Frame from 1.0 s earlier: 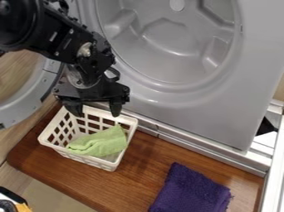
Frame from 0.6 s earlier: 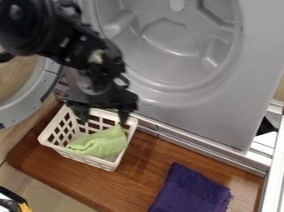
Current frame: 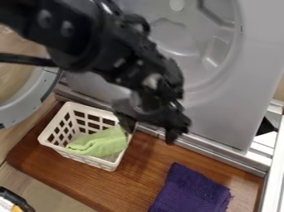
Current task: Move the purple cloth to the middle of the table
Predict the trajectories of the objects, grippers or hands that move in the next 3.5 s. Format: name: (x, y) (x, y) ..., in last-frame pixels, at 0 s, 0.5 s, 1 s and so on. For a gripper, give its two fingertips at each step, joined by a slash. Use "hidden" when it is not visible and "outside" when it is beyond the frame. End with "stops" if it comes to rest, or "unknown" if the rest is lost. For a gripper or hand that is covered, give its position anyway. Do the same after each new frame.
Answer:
purple cloth: (190, 197) (190, 197) (190, 197) (193, 198) (182, 196) (165, 183) (152, 172) (147, 167)
white plastic basket: (88, 135) (88, 135) (88, 135) (88, 135) (88, 135) (86, 134) (75, 131) (70, 129)
light green cloth: (100, 142) (100, 142) (100, 142) (100, 142) (100, 142) (96, 141) (86, 137) (81, 135)
black robot gripper: (130, 132)/(170, 143) (156, 153)/(192, 169) (169, 180)/(201, 198) (172, 182)/(203, 200) (158, 177)/(188, 193) (139, 166)/(171, 177) (127, 158)/(158, 165) (122, 152)/(152, 159)

